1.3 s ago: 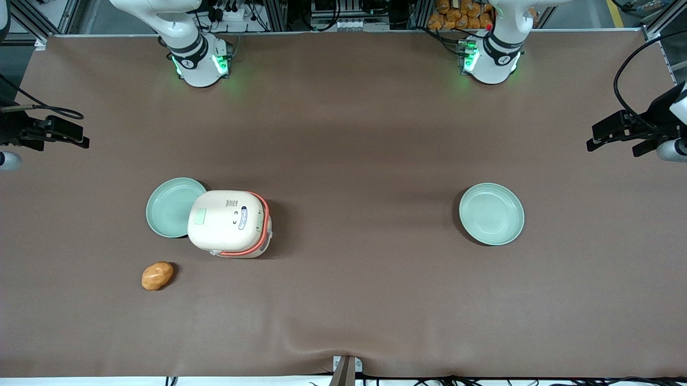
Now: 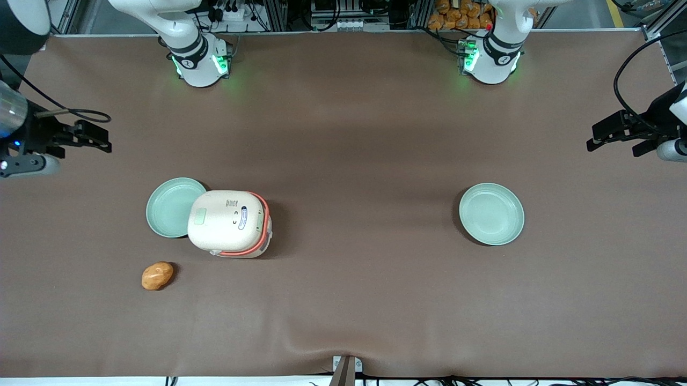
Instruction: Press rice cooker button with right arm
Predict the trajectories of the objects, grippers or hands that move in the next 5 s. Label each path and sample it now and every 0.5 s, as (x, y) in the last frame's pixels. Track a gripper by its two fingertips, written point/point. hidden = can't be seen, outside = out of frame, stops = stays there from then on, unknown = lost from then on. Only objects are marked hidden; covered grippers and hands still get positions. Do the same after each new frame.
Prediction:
gripper: (68, 156)/(111, 150) (108, 194)/(148, 185) (161, 209)/(173, 207) (192, 214)/(192, 214) (198, 214)/(199, 214) (201, 215)/(201, 215) (200, 216)/(201, 216) (172, 223)/(198, 219) (139, 191)/(177, 184) (78, 143)/(119, 139) (53, 126)/(97, 125)

